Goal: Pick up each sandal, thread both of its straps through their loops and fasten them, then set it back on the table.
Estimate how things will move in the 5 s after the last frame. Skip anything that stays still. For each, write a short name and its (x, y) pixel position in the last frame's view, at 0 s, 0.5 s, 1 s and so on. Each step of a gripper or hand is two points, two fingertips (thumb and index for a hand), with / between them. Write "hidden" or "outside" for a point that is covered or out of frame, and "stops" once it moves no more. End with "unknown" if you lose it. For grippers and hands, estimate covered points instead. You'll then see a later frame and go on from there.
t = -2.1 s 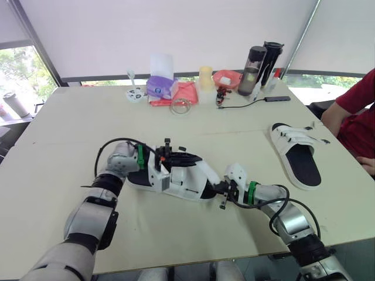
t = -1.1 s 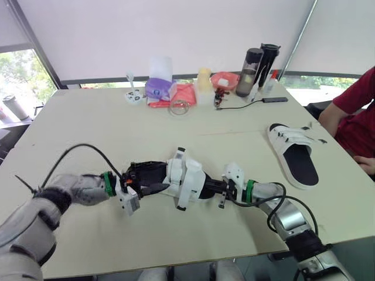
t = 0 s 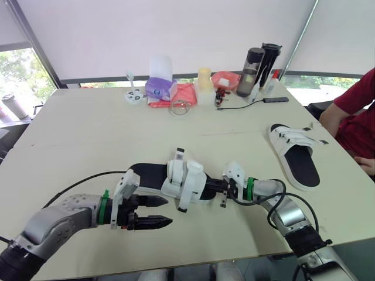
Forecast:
left gripper: (169, 201)/(173, 221) (181, 198)/(186, 215) (187, 205)/(188, 210) (195, 166)/(196, 168) (196, 170)/(197, 172) (194, 179)/(195, 181) (193, 183)/(193, 185) (191, 186)/(191, 188) (185, 184)/(184, 192) (177, 181)/(175, 198) (182, 191)/(184, 211)

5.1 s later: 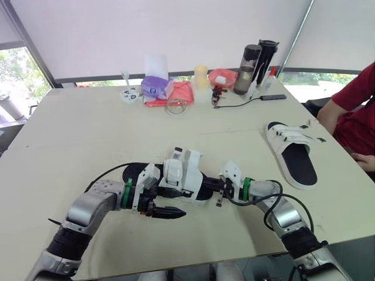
left gripper: (183, 194)/(187, 214) (189, 192)/(191, 200) (189, 198)/(189, 200) (180, 216)/(180, 219) (172, 235)/(172, 238) (177, 218)/(177, 221) (191, 177)/(191, 180) (196, 162)/(196, 166) (195, 165)/(196, 169) (195, 166)/(196, 171) (193, 161)/(195, 169)

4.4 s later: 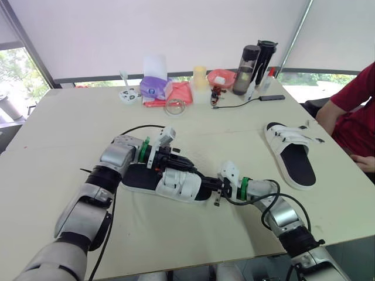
left gripper: (195, 167)/(196, 171) (194, 162)/(195, 169) (192, 157)/(195, 168) (194, 157)/(196, 169) (201, 164)/(200, 167) (201, 160)/(200, 162) (200, 155)/(199, 157) (198, 153)/(197, 156) (187, 150)/(194, 163) (165, 115)/(179, 127) (160, 152)/(175, 162)
right gripper: (192, 180)/(192, 183) (192, 180)/(192, 183) (192, 180)/(192, 183) (192, 180)/(192, 183) (192, 179)/(192, 182) (192, 179)/(192, 182) (192, 179)/(192, 182) (192, 179)/(192, 181) (191, 179)/(191, 181) (196, 180)/(195, 183) (224, 178)/(224, 180)
person's hand: (351, 156)/(356, 164) (352, 157)/(357, 164) (352, 157)/(357, 164) (352, 157)/(357, 164) (352, 157)/(357, 164) (352, 157)/(357, 164) (352, 157)/(357, 164) (351, 157)/(357, 165) (350, 158)/(355, 166) (357, 159)/(363, 166) (362, 157)/(369, 165)

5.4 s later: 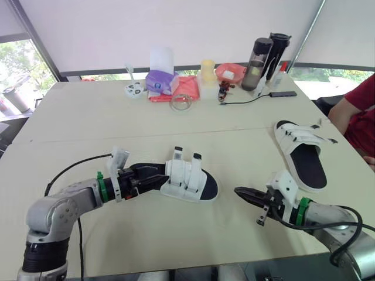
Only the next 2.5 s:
white sandal with black insole: (175, 180) (182, 166) (189, 152) (164, 135) (156, 138) (154, 141)
left gripper: (161, 169)/(170, 177) (177, 158)/(186, 160) (194, 148)/(202, 144) (173, 119)/(177, 120) (160, 119)/(169, 123) (163, 120)/(169, 123)
right gripper: (234, 189)/(234, 191) (232, 185)/(232, 187) (230, 181)/(230, 183) (229, 169)/(229, 171) (227, 166)/(227, 168) (226, 169)/(226, 171)
person's hand: (364, 157)/(370, 166) (364, 158)/(371, 166) (365, 158)/(372, 167) (366, 159)/(373, 167) (371, 162)/(374, 169) (368, 160)/(373, 168)

